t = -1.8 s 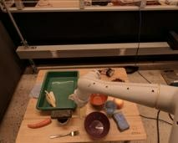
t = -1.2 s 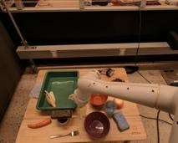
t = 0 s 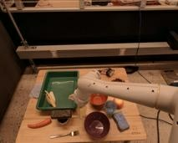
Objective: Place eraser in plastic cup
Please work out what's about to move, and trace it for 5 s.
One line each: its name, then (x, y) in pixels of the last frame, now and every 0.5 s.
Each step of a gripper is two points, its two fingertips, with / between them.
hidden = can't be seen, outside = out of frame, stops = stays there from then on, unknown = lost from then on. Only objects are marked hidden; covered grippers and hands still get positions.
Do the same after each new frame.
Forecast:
green plastic tray: (58, 90) (58, 90) (58, 91) (59, 92) (59, 93) stops
pale yellow banana: (51, 98) (51, 98) (51, 99) (51, 100) (51, 101) stops
robot's right gripper: (80, 115)/(70, 98) (78, 117)/(67, 100) (76, 118)/(65, 101) (73, 117)/(64, 105) (69, 113)/(67, 110) (69, 112)/(69, 111) (72, 115)/(67, 107) (75, 119)/(64, 103) stops

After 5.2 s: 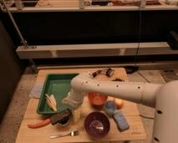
dark rectangular eraser: (60, 117) (60, 117) (61, 116) (61, 116) (66, 109) (75, 99) (81, 95) (86, 95) (95, 96) (119, 97) (139, 99)
robot's right gripper: (74, 119)/(63, 103) (72, 119)/(60, 103) (70, 118)/(61, 107) (67, 113)/(65, 110) (67, 107)/(66, 105) (79, 94)/(78, 93) (88, 91)/(88, 89) (89, 91)/(88, 89) (104, 91)/(104, 90) (126, 93)/(125, 91) (149, 98)/(148, 97)

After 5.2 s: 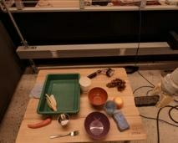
dark rectangular eraser: (147, 101) (148, 101) (139, 103) (129, 103) (126, 102) (124, 102) (120, 102) (119, 102) (118, 102) (117, 103) (116, 102)
robot's right gripper: (154, 99)/(153, 97) (155, 99)/(155, 98) (146, 101)/(146, 99) (136, 100)/(135, 99) (134, 99)/(133, 97) (131, 99)/(131, 97) (127, 99)/(127, 98) (126, 99)/(125, 98) (125, 99)/(124, 98) (124, 101)/(124, 97) (125, 106)/(121, 92)

